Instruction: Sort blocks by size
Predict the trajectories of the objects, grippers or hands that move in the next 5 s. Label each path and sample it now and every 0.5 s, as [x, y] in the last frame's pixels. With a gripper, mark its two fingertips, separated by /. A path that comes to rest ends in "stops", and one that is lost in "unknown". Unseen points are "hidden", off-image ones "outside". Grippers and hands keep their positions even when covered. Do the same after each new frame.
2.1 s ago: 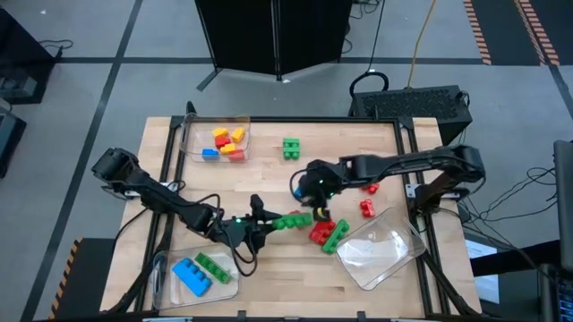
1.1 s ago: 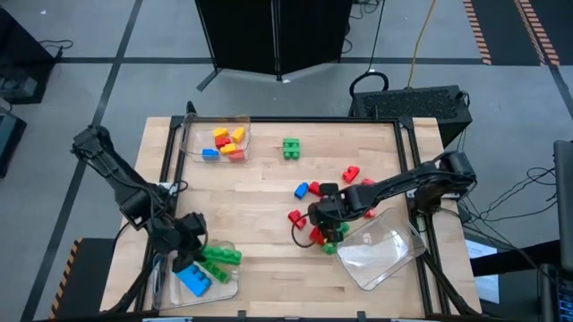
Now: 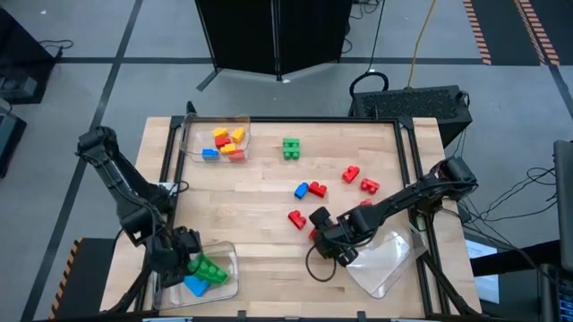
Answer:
large green block: hidden hidden hidden [328, 233] [325, 232] [311, 222] [290, 206] [283, 199] stops
large green block: [212, 267] [207, 276] stops
large red block: [321, 231] [321, 230] [321, 224] [319, 217] [317, 215] stops
empty clear plastic container: [384, 255] [385, 257] [384, 254] [380, 254] [377, 255] [375, 254] stops
small red block: [297, 219] [297, 219] [297, 219] [296, 219] [295, 218] [294, 221] [293, 225] stops
robot's left gripper: [191, 265]/[190, 275] [184, 267]/[184, 281] [198, 252]/[197, 265] [207, 238]/[206, 250] [215, 229]/[214, 243] [226, 213]/[228, 227] [247, 207]/[255, 223] [252, 200]/[261, 219] [251, 201]/[260, 221] [252, 203]/[260, 223] [244, 200]/[254, 219]
robot's right gripper: [326, 245]/[319, 234] [337, 243]/[328, 233] [339, 242]/[330, 233] [334, 238]/[329, 231] [327, 234]/[325, 231] [313, 230]/[311, 227] [290, 211]/[290, 208] [287, 208]/[286, 206] [287, 202]/[282, 188] [291, 202]/[286, 189] [289, 198]/[288, 193]

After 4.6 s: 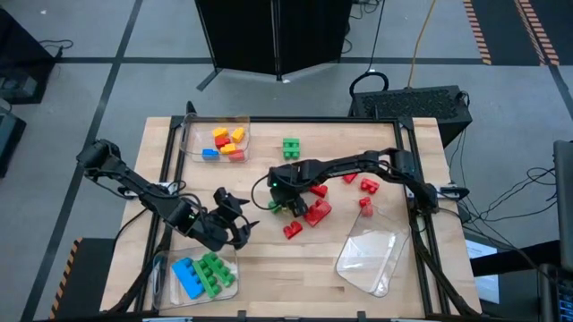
large green block: [281, 199] [283, 203] [284, 203] [279, 204] [274, 208] [273, 210] [272, 211] [267, 214] [254, 215] [238, 223] [225, 243]
robot's left gripper: [250, 202]/[259, 221] [244, 200]/[254, 218] [243, 200]/[252, 219] [251, 201]/[259, 221] [260, 203]/[267, 224] [264, 204]/[269, 223] [265, 210]/[268, 218] [261, 209]/[264, 217] [244, 214]/[247, 222] [232, 215]/[233, 224] [222, 235]/[221, 244]
robot's right gripper: [291, 202]/[286, 190] [289, 199]/[287, 194] [287, 200]/[287, 198] [281, 197]/[281, 196] [274, 205]/[274, 203] [271, 204]/[271, 203] [272, 207]/[271, 204] [280, 211]/[278, 203] [297, 210]/[295, 202] [307, 218]/[306, 210] [316, 226]/[314, 219]

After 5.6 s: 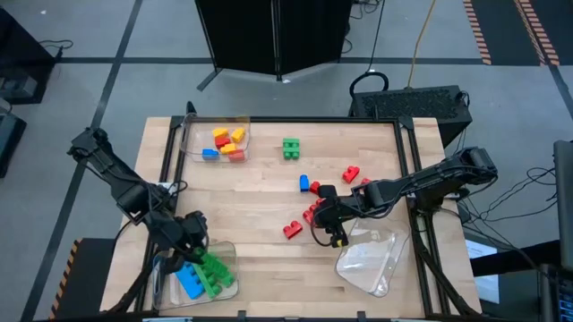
robot's left gripper: [206, 253]/[203, 262] [205, 259]/[203, 267] [209, 259]/[208, 267] [210, 257]/[208, 272] [212, 253]/[211, 268] [223, 231]/[222, 247] [235, 203]/[237, 219] [253, 196]/[255, 213] [258, 195]/[260, 211] [264, 198]/[266, 214] [268, 206]/[270, 221]
robot's right gripper: [315, 226]/[314, 219] [307, 228]/[305, 220] [306, 229]/[304, 221] [305, 229]/[304, 221] [305, 226]/[303, 219] [318, 205]/[317, 198] [329, 203]/[329, 191] [325, 212]/[324, 197] [321, 220]/[317, 206] [319, 219]/[315, 206] [317, 214]/[315, 207]

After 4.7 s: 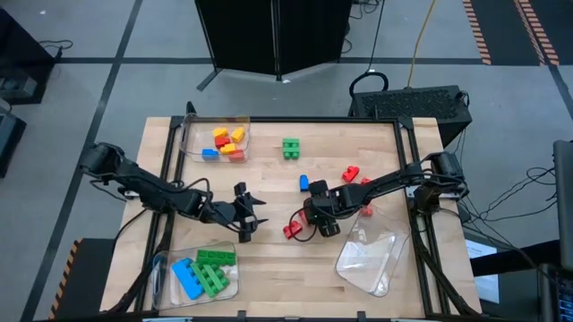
large red block: [313, 214] [310, 215] [309, 217] [309, 220] [307, 223] [304, 227] stops
robot's left gripper: [266, 204]/[268, 219] [269, 205]/[271, 221] [270, 207]/[271, 223] [270, 207]/[271, 223] [271, 204]/[273, 220] [272, 204]/[273, 220] [272, 202]/[273, 218] [271, 201]/[273, 217] [269, 201]/[271, 216] [268, 194]/[270, 210] [268, 191]/[270, 207]
robot's right gripper: [318, 218]/[315, 208] [316, 214]/[314, 206] [312, 208]/[311, 203] [317, 218]/[313, 208] [319, 220]/[311, 204] [317, 222]/[309, 209] [311, 214]/[308, 208] [303, 216]/[308, 206] [300, 219]/[308, 208] [301, 233]/[315, 216] [297, 236]/[311, 219]

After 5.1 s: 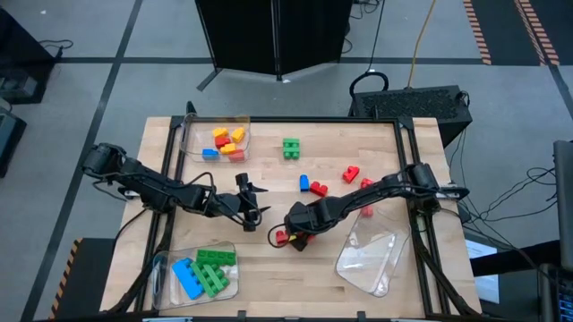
large red block: [303, 229] [303, 229] hidden [300, 213] [301, 205] [300, 202] [299, 199] [298, 199] [297, 199] [294, 197] [268, 204]
robot's left gripper: [268, 191]/[270, 207] [267, 191]/[270, 207] [267, 191]/[270, 207] [270, 196]/[271, 212] [279, 198]/[279, 212] [288, 196]/[288, 214] [291, 188]/[293, 206] [293, 191]/[295, 203] [293, 193]/[295, 201] [292, 193]/[292, 200] [265, 198]/[264, 206]
robot's right gripper: [298, 237]/[311, 221] [300, 237]/[312, 222] [302, 233]/[311, 221] [299, 224]/[306, 209] [299, 212]/[305, 197] [299, 205]/[304, 190] [299, 206]/[302, 192] [297, 206]/[300, 192] [297, 206]/[301, 191] [302, 211]/[308, 192] [315, 213]/[325, 194]

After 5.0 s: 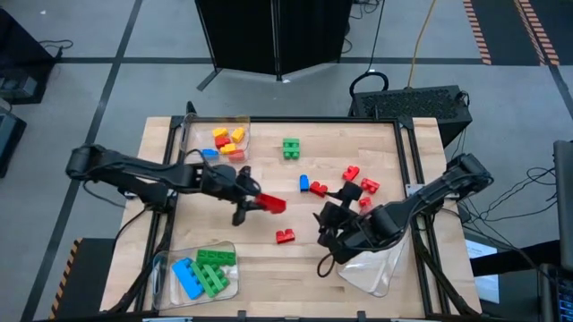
large red block: [270, 203] [235, 216] [212, 246] [205, 266] [207, 271] [201, 281] stops
robot's left gripper: [268, 198]/[267, 206] [232, 210]/[230, 218] [211, 240]/[206, 248] [204, 260]/[199, 268] [210, 262]/[205, 274] [198, 265]/[190, 279] [216, 239]/[208, 254] [229, 174]/[231, 190] [233, 154]/[238, 169] [236, 139]/[243, 153] [242, 140]/[249, 153]
robot's right gripper: [315, 212]/[325, 194] [310, 209]/[321, 191] [312, 203]/[324, 187] [310, 203]/[322, 187] [308, 198]/[320, 183] [298, 188]/[306, 171] [297, 165]/[302, 148] [291, 162]/[292, 147] [297, 158]/[296, 145] stops

